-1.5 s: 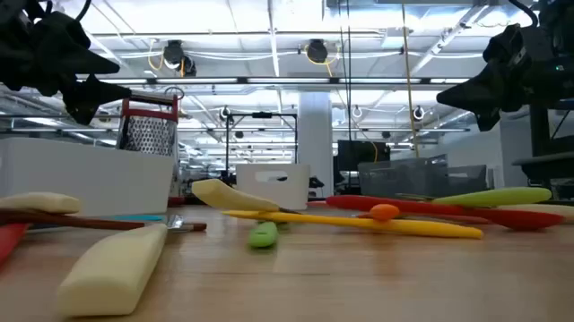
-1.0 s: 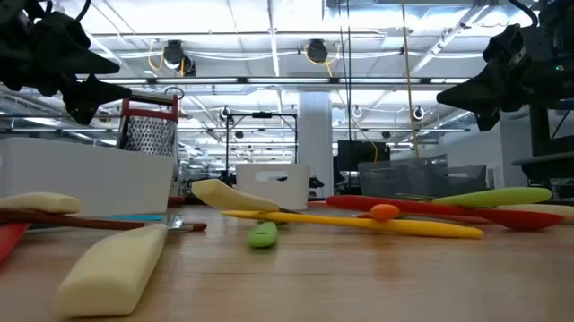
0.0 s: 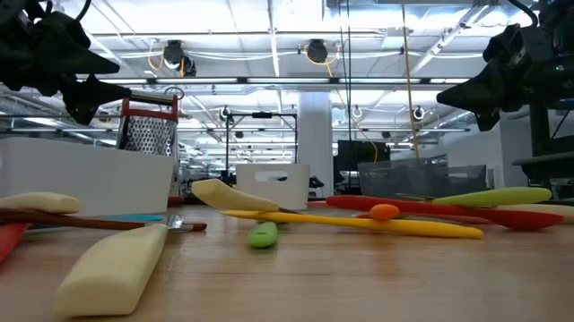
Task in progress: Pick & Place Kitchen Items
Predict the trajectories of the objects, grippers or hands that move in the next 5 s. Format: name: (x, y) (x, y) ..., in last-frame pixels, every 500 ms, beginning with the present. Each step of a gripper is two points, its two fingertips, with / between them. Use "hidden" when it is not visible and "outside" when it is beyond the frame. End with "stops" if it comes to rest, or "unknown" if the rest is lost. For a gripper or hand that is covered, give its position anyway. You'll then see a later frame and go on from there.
robot's left gripper: (132, 94)/(119, 71) (132, 94)/(119, 71) (132, 94)/(119, 71) (137, 96)/(129, 77) (139, 89)/(132, 68) (139, 90)/(132, 69) (139, 90)/(132, 69) (138, 95)/(131, 75) stops
robot's right gripper: (439, 99)/(439, 99) (439, 99)/(439, 99) (439, 99)/(439, 99) (439, 98)/(439, 99) (439, 98)/(439, 99) (438, 99)/(438, 100) (427, 75)/(427, 75) (474, 113)/(474, 113) (518, 148)/(515, 148) (542, 168)/(508, 174) (550, 185)/(512, 189)

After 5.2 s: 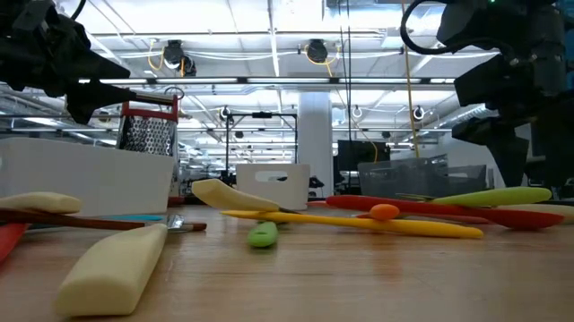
cream-handled knife: (504, 207) (504, 207) (504, 207) (509, 195) (504, 174) (457, 130) (410, 85) (375, 56) (390, 84) (405, 112) (418, 131)
robot's right gripper: (550, 185)/(513, 189) (541, 209)/(508, 208) (572, 242)/(540, 235) (569, 238)/(557, 236) (550, 188)/(540, 189) (475, 81)/(470, 91) (374, 19)/(376, 31) (364, 45)/(368, 51) (375, 81)/(381, 85) (389, 107)/(396, 110) (408, 123)/(416, 125)

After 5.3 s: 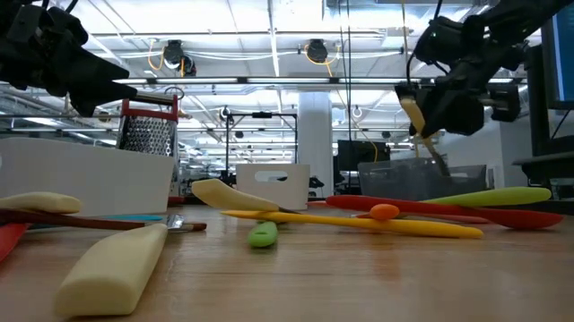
cream-handled knife: (426, 139) (426, 157) (425, 171) (420, 171) stops
robot's left gripper: (139, 93)/(130, 77) (139, 92)/(130, 77) (139, 92)/(130, 77) (139, 92)/(130, 77) (138, 93)/(130, 73) (138, 59)/(126, 28) (133, 25)/outside (171, 27)/outside (173, 36)/outside (172, 37)/outside (72, 87)/(128, 59)
robot's right gripper: (411, 133)/(419, 135) (409, 155)/(417, 159) (403, 152)/(418, 159) (388, 129)/(400, 137) (393, 97)/(403, 106) (393, 78)/(398, 89) (393, 49)/(393, 50) (407, 35)/(407, 36) (416, 20)/(416, 21) (422, 13)/(422, 14) (425, 18)/(425, 19)

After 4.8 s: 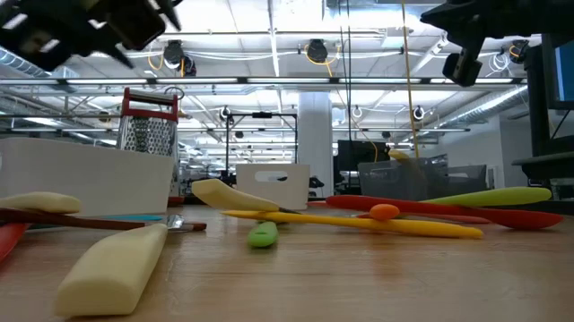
cream-handled knife: (11, 205) (11, 205) (11, 205) (11, 205) (11, 205) (11, 205) (12, 205) (15, 205) (18, 205) (25, 193) (38, 120)
robot's left gripper: (127, 68)/(172, 31) (28, 106)/(80, 78) (49, 113)/(31, 78) (14, 168)/outside (22, 182)/outside (9, 207)/outside (2, 218)/outside (8, 226)/outside outside outside outside
robot's right gripper: (423, 15)/(422, 16) (425, 18)/(425, 19) (425, 18)/(425, 19) (424, 19)/(424, 20) (422, 21)/(422, 22) (423, 26)/(423, 27) (425, 44)/(425, 44) (421, 58)/(420, 59) stops

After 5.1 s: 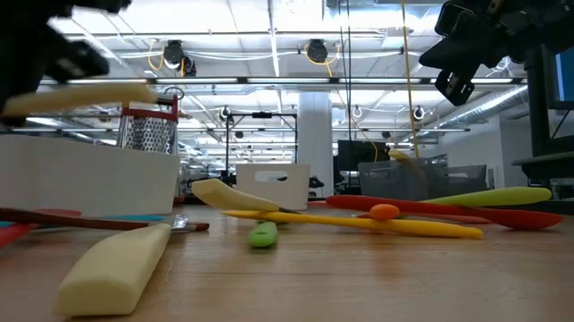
cream-handled knife: (40, 103) hidden hidden hidden hidden (348, 2) (346, 3) (342, 11) (338, 20) (346, 25) (355, 30)
robot's left gripper: (14, 119)/(9, 117) (184, 1)/outside outside outside outside outside outside outside (342, 23)/(345, 20) (363, 31)/(366, 27) (362, 38)/(365, 35)
robot's right gripper: (421, 58)/(420, 58) (411, 24)/(410, 24) outside outside outside outside (370, 8)/outside (359, 38)/(347, 20) (352, 72)/(338, 49) (355, 105)/(337, 81) (352, 100)/(340, 84)

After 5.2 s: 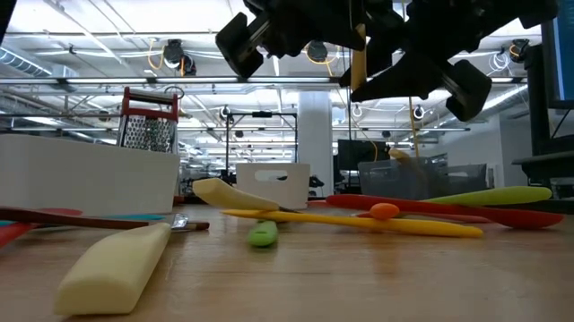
cream-handled knife: (358, 32) (357, 35) (359, 38) (369, 51) (391, 63) (423, 58) (444, 50) (457, 54) (433, 93) (419, 146) (410, 154)
robot's left gripper: (362, 38)/(365, 35) (361, 40)/(364, 37) (355, 58)/(371, 39) (340, 88)/(367, 56) (298, 103)/(326, 77) (276, 96)/(301, 78) (274, 93)/(294, 84) (270, 95)/(286, 92) (279, 92)/(291, 91) (277, 94)/(288, 96) (287, 98)/(298, 96)
robot's right gripper: (350, 97)/(341, 86) (349, 97)/(345, 92) (354, 105)/(350, 100) (369, 125)/(364, 121) (413, 136)/(407, 133) (446, 97)/(441, 100) (479, 46)/(480, 55) (467, 34)/(474, 41) (423, 70)/(429, 73) (400, 128)/(403, 130) (395, 130)/(400, 137)

